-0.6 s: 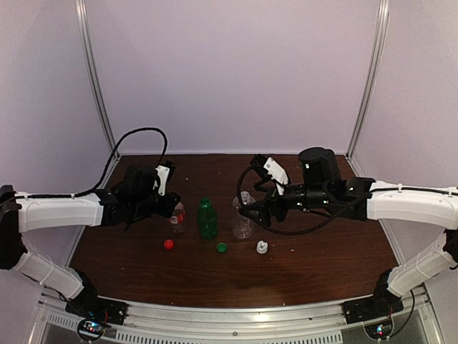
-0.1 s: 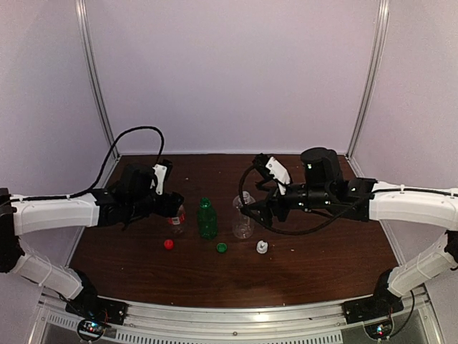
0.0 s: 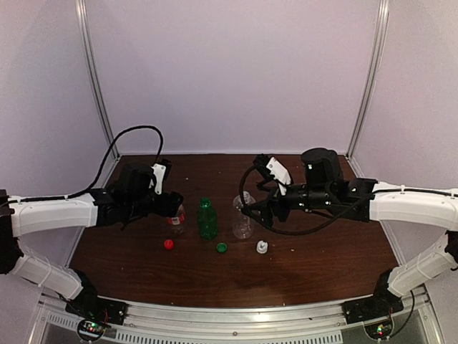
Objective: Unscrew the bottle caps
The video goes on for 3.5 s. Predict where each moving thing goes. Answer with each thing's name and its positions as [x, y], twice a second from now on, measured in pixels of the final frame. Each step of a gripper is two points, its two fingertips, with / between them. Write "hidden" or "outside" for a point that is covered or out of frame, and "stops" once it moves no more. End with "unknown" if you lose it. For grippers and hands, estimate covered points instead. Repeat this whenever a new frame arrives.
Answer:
robot's left gripper: [162, 193]/[181, 198] [152, 179]/[178, 187] [140, 169]/[167, 176] [124, 161]/[150, 163] [121, 157]/[147, 160] [113, 155]/[139, 158] stops
robot's right gripper: [242, 211]/[257, 187] [249, 203]/[267, 182] [275, 175]/[295, 164] [293, 163]/[315, 156] [309, 154]/[335, 149] [313, 156]/[339, 151] stops

